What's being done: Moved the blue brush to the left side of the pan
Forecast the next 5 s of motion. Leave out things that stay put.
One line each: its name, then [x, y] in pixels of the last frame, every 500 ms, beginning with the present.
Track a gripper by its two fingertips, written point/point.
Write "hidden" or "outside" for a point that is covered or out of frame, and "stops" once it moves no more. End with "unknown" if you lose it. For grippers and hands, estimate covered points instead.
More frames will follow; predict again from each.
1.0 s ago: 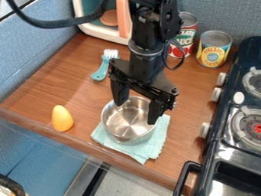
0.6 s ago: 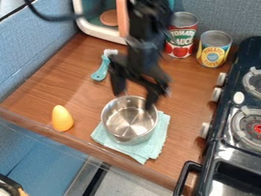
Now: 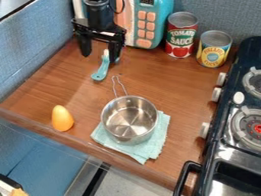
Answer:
blue brush with white bristles: [105, 65] [105, 65] [105, 65] [105, 65] [89, 72] [79, 76] [79, 76] [79, 76] [79, 76] [77, 83] [73, 93]
black robot gripper: [86, 56]/[113, 62] [86, 58]/[111, 64] [85, 67]/[109, 72] [90, 72]/[108, 75] [86, 72]/[97, 74] [69, 86]/[74, 88] [47, 102]/[56, 104] [50, 88]/[67, 93] [70, 59]/[89, 71] [81, 71]/[97, 80] [88, 73]/[101, 81]

